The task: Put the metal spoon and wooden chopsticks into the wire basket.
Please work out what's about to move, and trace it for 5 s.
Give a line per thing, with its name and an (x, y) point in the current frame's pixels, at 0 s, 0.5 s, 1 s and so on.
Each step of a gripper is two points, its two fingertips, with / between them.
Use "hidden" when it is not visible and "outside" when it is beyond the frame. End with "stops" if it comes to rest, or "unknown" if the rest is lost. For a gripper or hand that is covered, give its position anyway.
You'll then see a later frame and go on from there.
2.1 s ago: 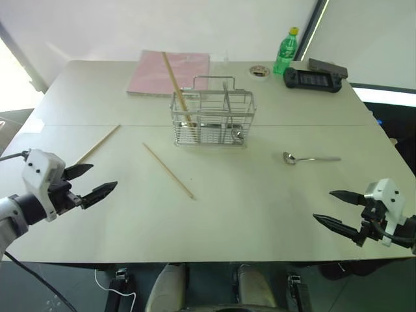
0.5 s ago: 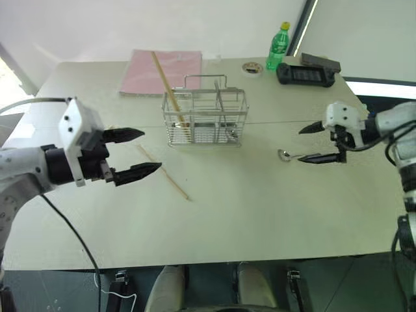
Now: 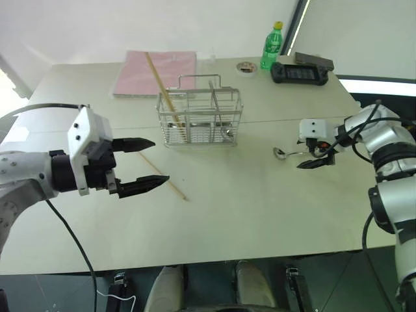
metal spoon: (301, 153) (301, 153) (300, 152) (301, 153) (301, 153) (302, 153) (277, 144) (236, 103) (224, 70) (219, 97) (218, 107)
left gripper: (155, 144)/(170, 177) (156, 146)/(170, 179) (157, 142)/(172, 175) (156, 137)/(171, 170) (154, 132)/(170, 165) (153, 127)/(168, 161) (142, 114)/(161, 145) (136, 100)/(158, 127) (150, 110)/(170, 134) (152, 116)/(173, 139) (118, 114)/(141, 135)
right gripper: (297, 142)/(296, 167) (291, 141)/(287, 163) (289, 150)/(287, 155) (289, 151)/(287, 155) (290, 151)/(289, 155) (291, 151)/(290, 154) (268, 143)/(267, 146) (232, 100)/(231, 103) (226, 53)/(220, 60) (234, 51)/(218, 70) (252, 77)/(240, 112)

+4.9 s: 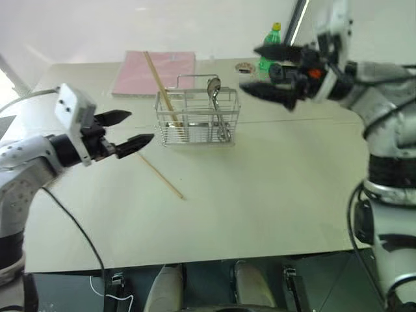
wooden chopstick: (75, 158) (76, 157) (78, 155) (80, 155) (82, 156) (86, 158) (90, 160) (94, 159) (86, 84) (125, 15) (157, 41)
left gripper: (132, 113)/(154, 135) (75, 119)/(101, 134) (75, 123)/(99, 133) (83, 138)/(107, 146) (85, 144)/(106, 151) (92, 147)/(106, 151) (98, 148)/(106, 151) (103, 144)/(105, 146) (86, 71)/(89, 73) outside (169, 36)/(172, 37)
right gripper: (254, 50)/(239, 86) (248, 156)/(241, 188) (253, 151)/(240, 178) (266, 145)/(250, 169) (274, 139)/(256, 161) (277, 134)/(258, 155) (278, 131)/(259, 152) (278, 138)/(259, 159) (265, 149)/(251, 175) (273, 131)/(255, 155) (279, 126)/(258, 149)

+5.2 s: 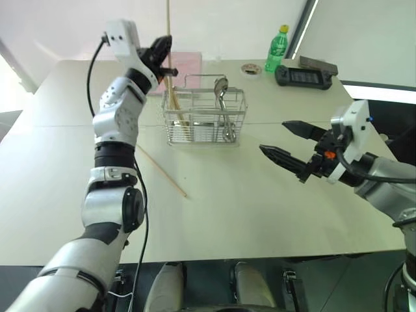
wooden chopstick: (169, 52) (174, 70) (177, 86) (181, 85) (184, 85) (184, 86) (185, 86) (181, 85) (180, 85) stops
wooden chopstick: (161, 170) (161, 170) (162, 170) (165, 169) (167, 168) (167, 169) (167, 169) (150, 155) (158, 111) (166, 68) (174, 40)
left gripper: (169, 36)/(172, 37) (151, 61)/(165, 62) (122, 84)/(151, 85) (121, 127)/(145, 126) (127, 145)/(146, 139) (138, 148)/(151, 141) (144, 150)/(152, 144) (125, 135)/(129, 134) outside outside outside
right gripper: (281, 123)/(259, 146) (279, 123)/(258, 146) (276, 123)/(256, 146) (269, 135)/(252, 161) (264, 139)/(247, 165) (267, 139)/(248, 163) (269, 136)/(249, 160) (270, 132)/(250, 155) (273, 132)/(252, 155) (276, 132)/(254, 154) (279, 131)/(256, 153)

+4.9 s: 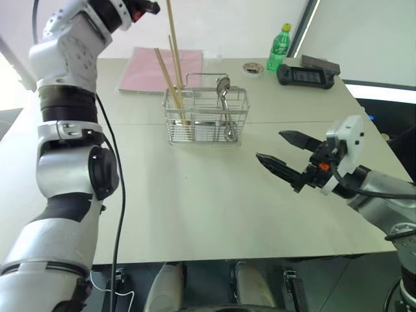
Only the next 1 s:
wooden chopstick: (178, 85) (176, 87) (170, 89)
wooden chopstick: (173, 33) (181, 68) (178, 85)
left gripper: outside (175, 24)/(181, 26) (154, 26)/(170, 39)
right gripper: (278, 133)/(256, 154) (279, 128)/(256, 150) (281, 124)/(258, 145)

